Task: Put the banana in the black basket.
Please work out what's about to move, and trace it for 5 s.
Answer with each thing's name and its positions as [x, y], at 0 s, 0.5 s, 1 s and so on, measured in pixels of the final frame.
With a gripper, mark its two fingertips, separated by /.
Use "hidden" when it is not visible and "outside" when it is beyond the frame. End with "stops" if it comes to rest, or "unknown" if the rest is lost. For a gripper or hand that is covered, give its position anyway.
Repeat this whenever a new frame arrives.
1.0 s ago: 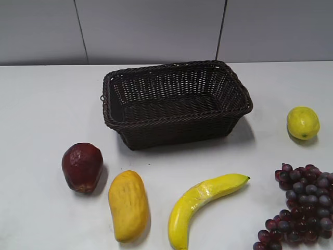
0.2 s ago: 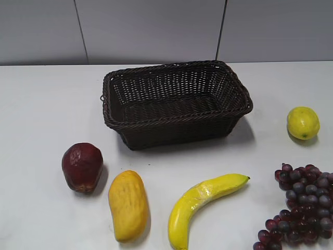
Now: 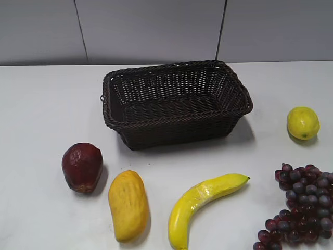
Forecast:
yellow banana: [201, 202] [201, 202] [201, 202] [201, 202] [201, 202] [201, 202] [201, 202] [201, 202] [197, 190] [190, 151] [181, 91]
robot's right gripper: outside outside outside outside [283, 195]/[280, 161] [231, 195]/[221, 163] [226, 200]/[214, 173] [228, 201]/[215, 176] [225, 192]/[218, 177] [215, 134]/[210, 117] [196, 72]/[194, 58]

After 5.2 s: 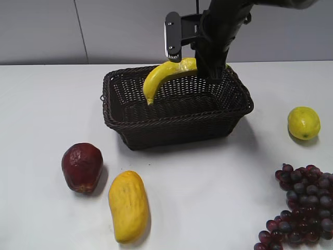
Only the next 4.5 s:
yellow banana: [178, 72] [167, 87] [174, 102] stops
robot's right gripper: [201, 75]/[200, 63] [187, 94]/[188, 83] [186, 101]/[192, 81] [212, 59]/[231, 45] [298, 64]/[327, 57] outside outside outside outside outside

